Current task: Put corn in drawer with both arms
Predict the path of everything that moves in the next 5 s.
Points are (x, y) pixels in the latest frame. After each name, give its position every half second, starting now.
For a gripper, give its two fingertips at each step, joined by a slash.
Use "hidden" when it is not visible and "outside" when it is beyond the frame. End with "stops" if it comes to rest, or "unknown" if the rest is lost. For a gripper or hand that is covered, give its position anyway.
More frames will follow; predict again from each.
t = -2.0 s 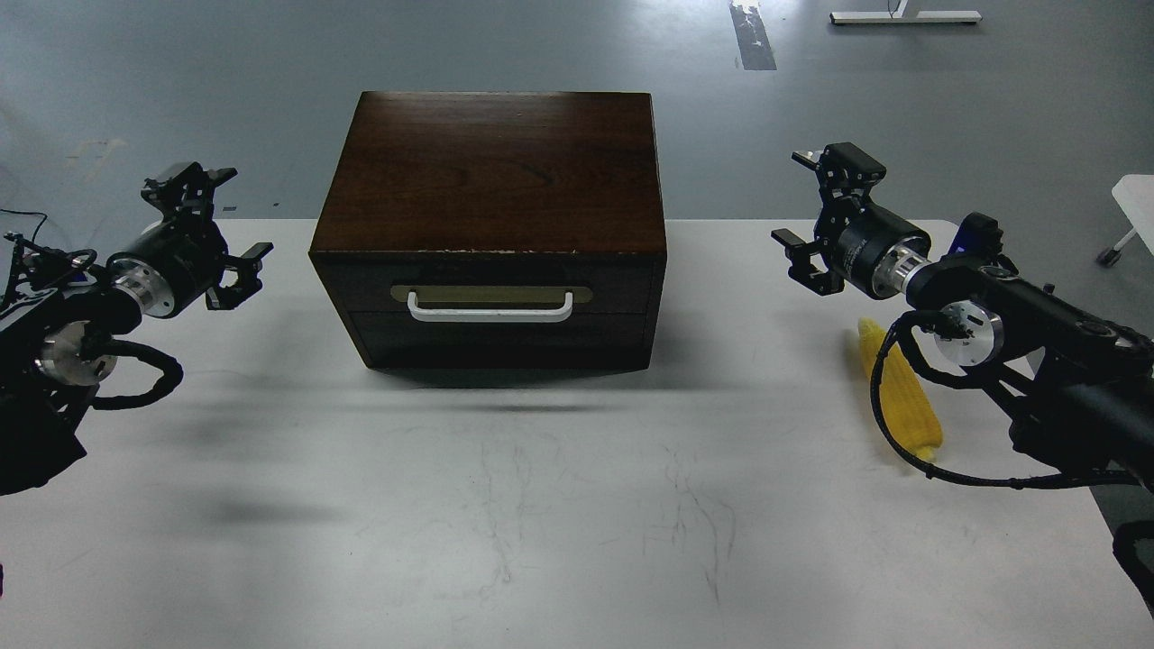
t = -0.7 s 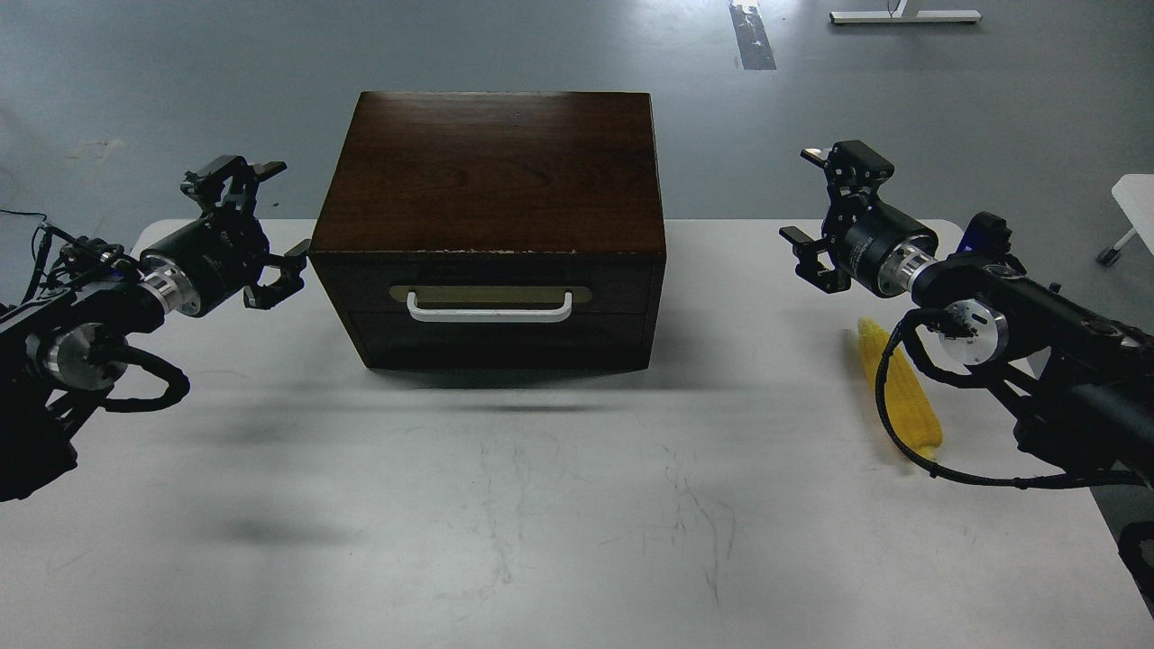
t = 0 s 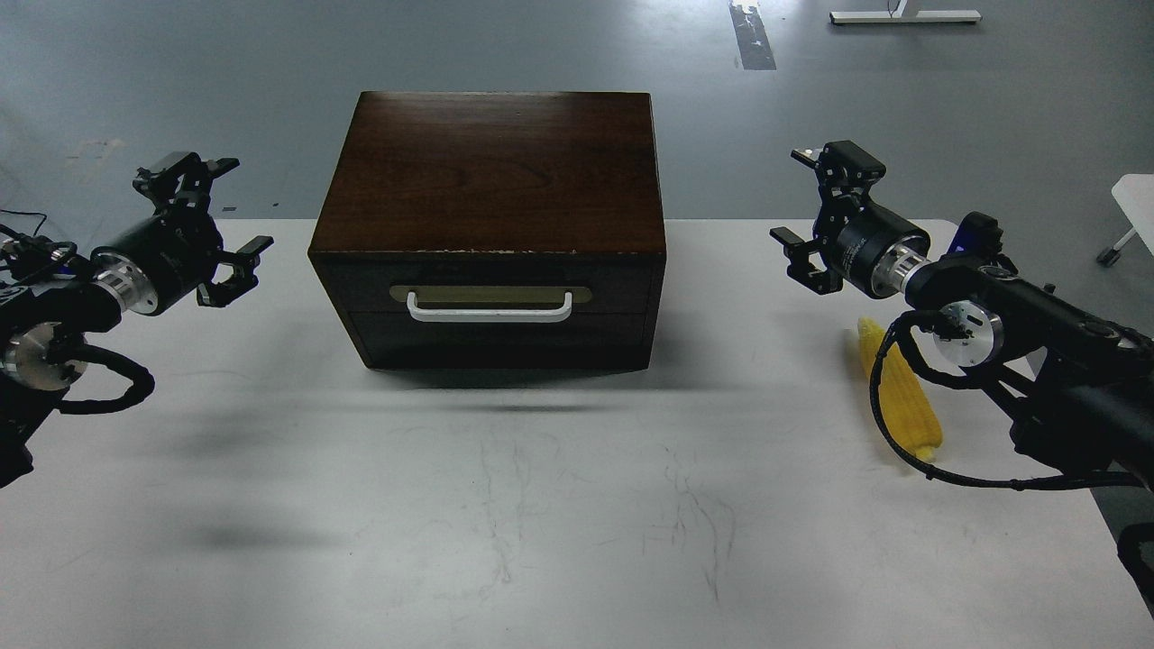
robot's left gripper: (222, 156)/(259, 228) (188, 146)/(221, 217) outside/(141, 53) (378, 129)/(329, 107) (476, 325)/(449, 234) (517, 314)/(487, 226) (536, 335)/(514, 241) (516, 367)/(496, 284) (522, 371)/(502, 287) (522, 385)/(502, 303) (518, 375)/(493, 297)
robot's right gripper: (800, 155)/(778, 227) (800, 155)/(778, 227) (803, 156)/(781, 228) (830, 157)/(808, 229) (841, 155)/(818, 227) (849, 158)/(826, 230) (850, 161)/(827, 232) (855, 163)/(833, 235) stops

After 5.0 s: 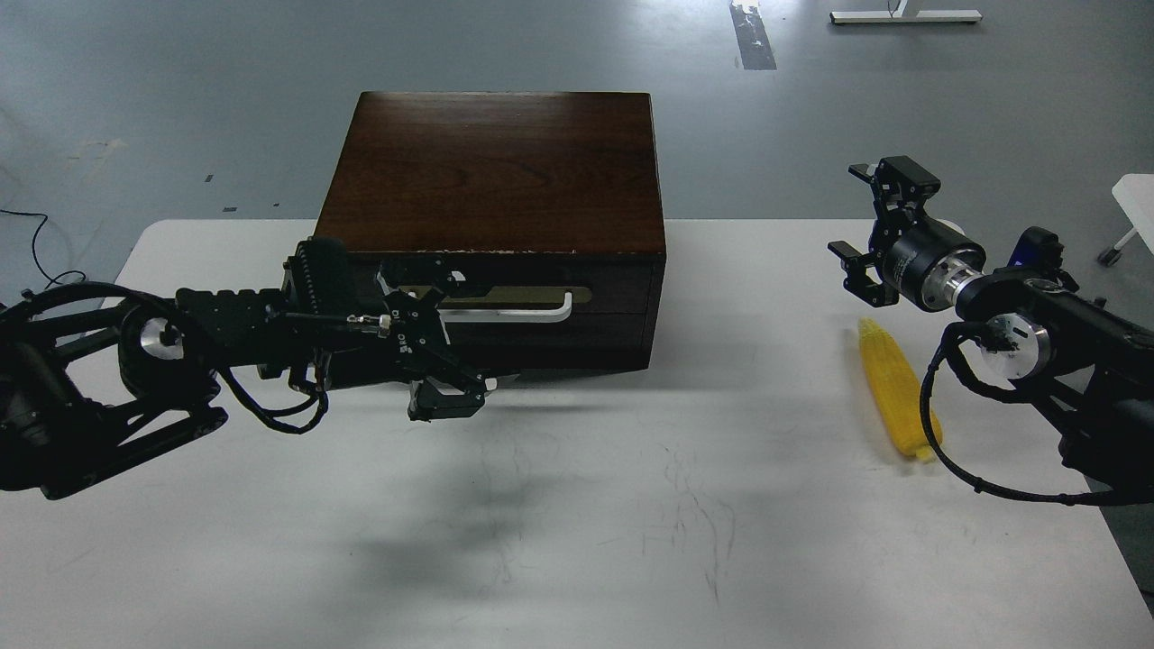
robot's left gripper: (518, 375)/(493, 297) (516, 377)/(490, 301) (519, 371)/(493, 296) (519, 381)/(493, 306) (533, 389)/(513, 309) (526, 381)/(508, 302) (522, 380)/(503, 303) (520, 383)/(501, 306) (520, 389)/(501, 313) (525, 419)/(513, 340) (520, 445)/(511, 362)
robot's right gripper: (858, 170)/(836, 240) (860, 174)/(838, 245) (861, 182)/(839, 252) (860, 188)/(839, 257) (861, 192)/(840, 261) (863, 195)/(842, 264) stops

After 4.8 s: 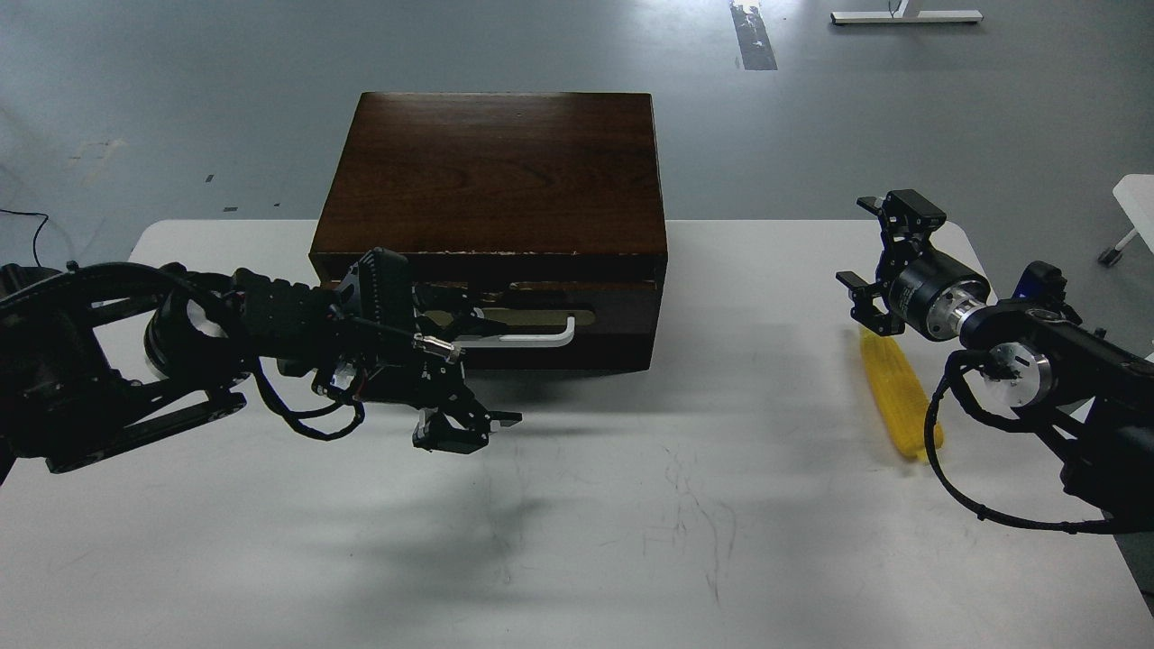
wooden drawer with white handle: (490, 306) (483, 319) (480, 331) (478, 343) (479, 351) stops
robot's left gripper: (523, 438)/(513, 356) (508, 457)/(500, 374) (507, 489)/(503, 402) (493, 526)/(490, 435) (499, 544)/(498, 449) (504, 535)/(503, 439) (517, 526)/(518, 427) (534, 472)/(535, 353) outside (169, 3)/(205, 89) (178, 100)/(212, 176)
robot's right gripper: (866, 202)/(844, 271) (863, 204)/(841, 272) (863, 204)/(841, 272) (867, 202)/(846, 270) (867, 199)/(846, 268) (871, 199)/(850, 268) (872, 203)/(850, 271) (874, 206)/(852, 274) (874, 198)/(852, 267) (887, 195)/(865, 263) (917, 216)/(957, 254)

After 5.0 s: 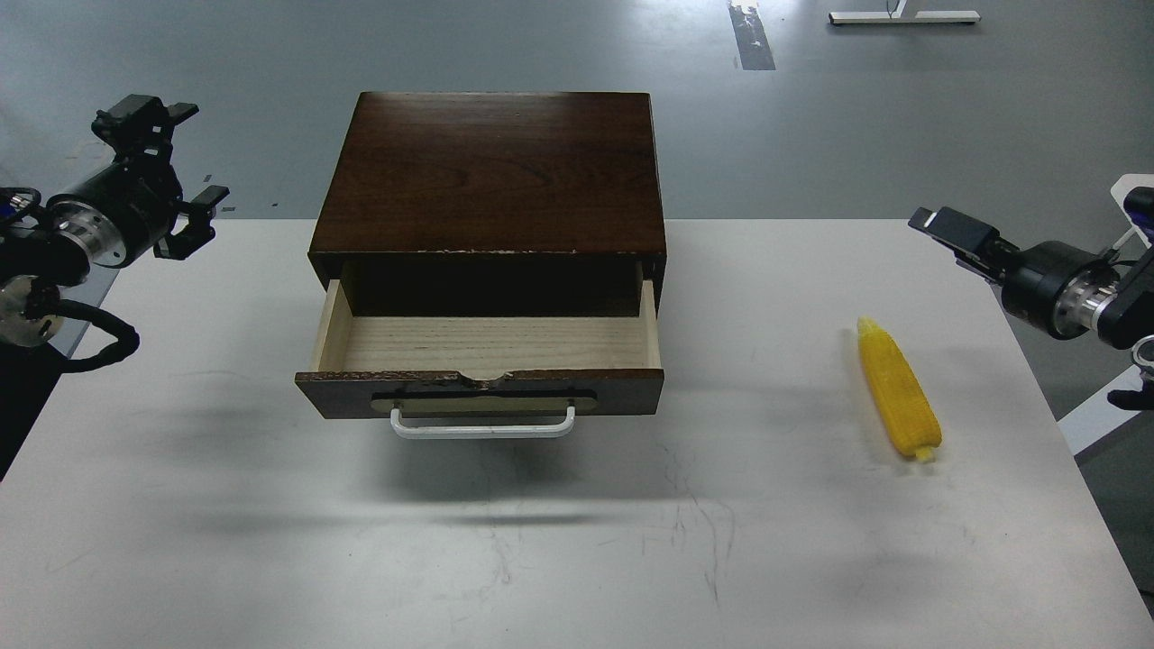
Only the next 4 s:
yellow corn cob: (900, 389) (900, 389) (902, 382) (841, 206) (630, 147) (480, 242) (492, 311) (495, 333) (494, 334)
robot's right gripper: (918, 222)/(962, 257) (895, 352)/(954, 347) (892, 388)/(892, 388) (854, 198)/(854, 198) (575, 149)/(575, 149) (500, 283)/(504, 258) (507, 327)/(520, 247) (464, 219)/(499, 140) (803, 7)/(814, 76)

